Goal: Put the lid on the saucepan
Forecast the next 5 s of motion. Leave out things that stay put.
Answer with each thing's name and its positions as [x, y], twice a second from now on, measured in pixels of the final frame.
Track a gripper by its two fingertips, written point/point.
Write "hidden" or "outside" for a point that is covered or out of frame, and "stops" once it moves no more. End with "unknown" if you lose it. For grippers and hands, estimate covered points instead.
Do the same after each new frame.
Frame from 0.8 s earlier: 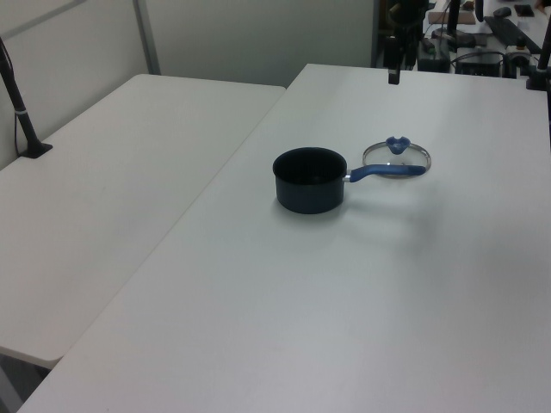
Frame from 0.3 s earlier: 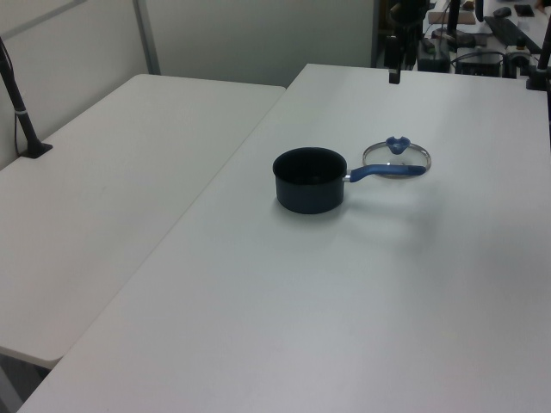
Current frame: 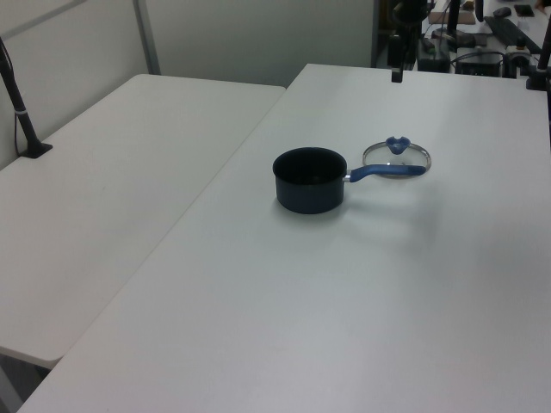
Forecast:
glass lid with blue knob: [397, 158] [397, 158] [397, 158] [397, 158] [397, 158] [397, 158] [397, 158] [392, 148] [382, 134] [345, 129] [317, 146]
robot gripper: [397, 81]/[409, 68] [425, 78]/[422, 68] [420, 112]/[416, 98] [413, 140]/[409, 124] [403, 146]/[401, 128] [399, 152]/[398, 135] [397, 154]/[397, 138] [392, 144]/[393, 132] [382, 129]/[384, 121] [344, 123]/[351, 116] [316, 140]/[325, 133]

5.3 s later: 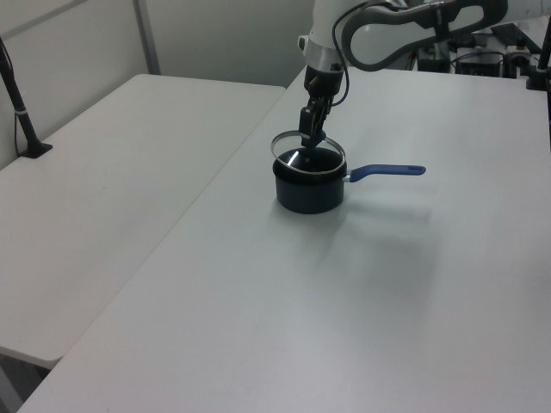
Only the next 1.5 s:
glass lid with blue knob: [308, 151] [310, 157] [309, 163] [309, 163]
robot gripper: [307, 146]/[317, 139] [307, 150]/[318, 143] [313, 137]/[328, 121] [349, 111]/[364, 92]

